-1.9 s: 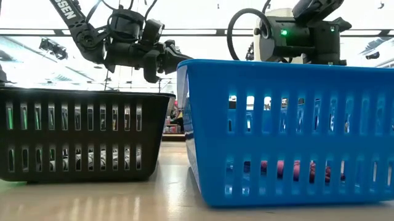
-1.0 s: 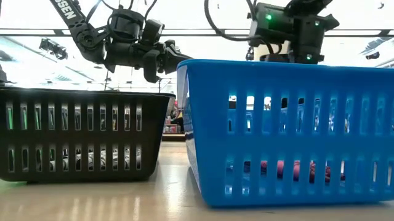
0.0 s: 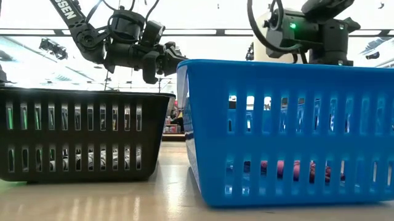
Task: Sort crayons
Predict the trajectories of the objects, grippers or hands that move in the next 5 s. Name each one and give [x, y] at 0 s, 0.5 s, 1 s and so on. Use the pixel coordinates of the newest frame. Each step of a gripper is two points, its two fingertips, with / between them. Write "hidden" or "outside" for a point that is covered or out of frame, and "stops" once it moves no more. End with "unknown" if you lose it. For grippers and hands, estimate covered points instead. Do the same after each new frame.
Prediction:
magenta crayon: hidden hidden hidden hidden hidden hidden hidden hidden [236, 43] [237, 43] [249, 49]
robot's right gripper: [336, 143]/[323, 141] [330, 150]/[317, 147] [326, 153]/[318, 152] [303, 145]/[302, 145] [290, 134]/[288, 133] [288, 129]/[286, 129] [272, 102]/[271, 103] [266, 81]/[265, 82] [258, 60]/[257, 61] [244, 32]/[242, 35] [263, 63]/[259, 63]

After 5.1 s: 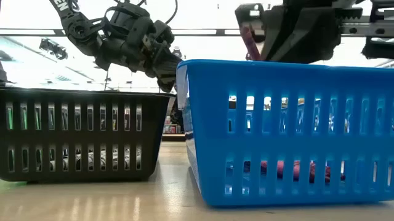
magenta crayon: [254, 53] [250, 102] [258, 149] [265, 167] stops
magenta crayon: hidden hidden hidden hidden hidden hidden hidden [284, 101] [242, 39] [281, 169] [281, 169]
robot's left gripper: [196, 70]/[196, 69] [194, 37]/[193, 34] [199, 39]/[199, 36] [199, 51]/[199, 49] [197, 58]/[197, 56] [197, 59]/[196, 57] [197, 59]/[196, 57] [194, 65]/[194, 63] [196, 68]/[196, 64] [195, 74]/[195, 64] [195, 75]/[195, 64]
robot's right gripper: [264, 63]/[261, 63] [260, 84]/[254, 80] [282, 78]/[258, 67] [307, 98]/[293, 98] [337, 130]/[324, 130] [363, 151]/[349, 150] [325, 139]/[324, 139] [284, 89]/[281, 89] [252, 48]/[249, 48] [256, 87]/[240, 82] [291, 95]/[277, 94]

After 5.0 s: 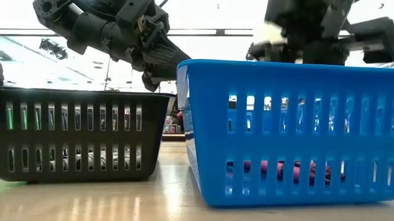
pink crayon: hidden hidden hidden hidden hidden hidden hidden hidden hidden [240, 69] [249, 127]
robot's left gripper: [195, 75]/[195, 64] [195, 74]/[195, 63] [194, 75]/[195, 65] [194, 76]/[194, 66] [194, 76]/[194, 66] [194, 75]/[194, 65] [175, 66]/[168, 51] [156, 80]/[148, 64] [151, 67]/[140, 47] [167, 74]/[165, 60] [169, 71]/[167, 56]
robot's right gripper: [291, 95]/[277, 94] [304, 127]/[291, 127] [320, 145]/[306, 145] [323, 136]/[308, 136] [330, 150]/[315, 149] [308, 151]/[302, 150] [295, 148]/[294, 148] [259, 111]/[258, 110] [239, 67]/[238, 66] [241, 33]/[238, 32] [276, 50]/[244, 41]

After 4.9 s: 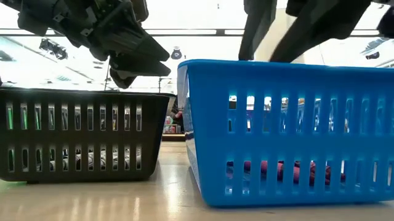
pink crayon: [249, 115] [246, 176] [257, 178] [257, 178] [257, 178] [261, 177] [277, 174] [293, 172] [303, 171] [310, 171] [310, 171]
robot's left gripper: [169, 71]/[167, 56] [169, 71]/[167, 56] [169, 71]/[167, 57] [175, 62]/[173, 47] [166, 82]/[166, 69] [162, 79]/[161, 66] [161, 81]/[160, 68] [159, 81]/[158, 68] [158, 80]/[156, 66] [155, 79]/[152, 64] [156, 78]/[153, 63]
robot's right gripper: [273, 47]/[249, 40] [288, 76]/[257, 74] [295, 56]/[267, 62] [284, 22]/[255, 35] [312, 102]/[282, 111] [360, 121]/[319, 130] [351, 167]/[319, 169] [315, 119]/[303, 121] [307, 87]/[300, 88] [378, 44]/[370, 46] outside

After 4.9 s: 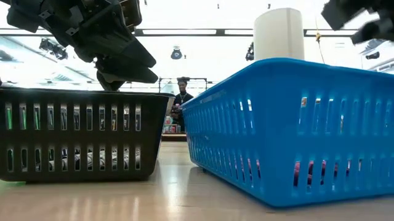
robot's right gripper: outside outside [366, 93]/[353, 95] [347, 118]/[324, 120] [365, 134]/[336, 136] [344, 147]/[320, 145] [333, 150]/[313, 147] [321, 153]/[319, 153] [306, 117]/[304, 117] outside/[393, 66] outside

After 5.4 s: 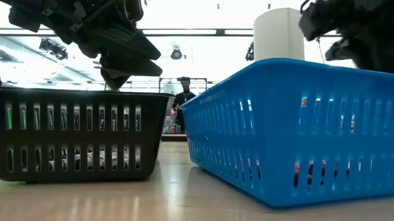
robot's left gripper: [160, 72]/[158, 56] [161, 69]/[159, 53] [161, 69]/[159, 53] [161, 69]/[159, 53] [162, 69]/[159, 53] [164, 66]/[162, 50] [164, 67]/[162, 51] [161, 64]/[158, 47] [163, 59]/[161, 41] stops
robot's right gripper: outside [359, 116]/[345, 116] [367, 136]/[344, 136] [370, 150]/[347, 147] [346, 149]/[332, 146] [325, 146]/[324, 146] [332, 92]/[331, 93] outside outside outside [388, 88]/[376, 92]

